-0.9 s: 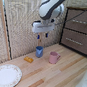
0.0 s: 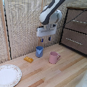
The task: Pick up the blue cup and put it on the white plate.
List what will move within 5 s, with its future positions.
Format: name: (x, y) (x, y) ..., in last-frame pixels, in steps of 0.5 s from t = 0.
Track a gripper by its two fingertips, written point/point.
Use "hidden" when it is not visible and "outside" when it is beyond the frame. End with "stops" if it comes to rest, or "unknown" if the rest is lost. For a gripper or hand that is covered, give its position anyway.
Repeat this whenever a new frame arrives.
blue cup: (40, 52) (40, 52) (40, 52) (39, 52) (40, 52) (39, 47) (34, 44) (25, 45) (16, 51) (9, 60) (5, 68)
gripper: (49, 40)/(43, 41) (49, 44)/(42, 45) (48, 49)/(42, 50) (47, 51)/(42, 52) (44, 51)/(43, 52) (43, 47)/(43, 47) (38, 43)/(38, 43) (29, 44)/(29, 44) (20, 49)/(20, 49) (10, 57)/(10, 57) (8, 68)/(7, 68)

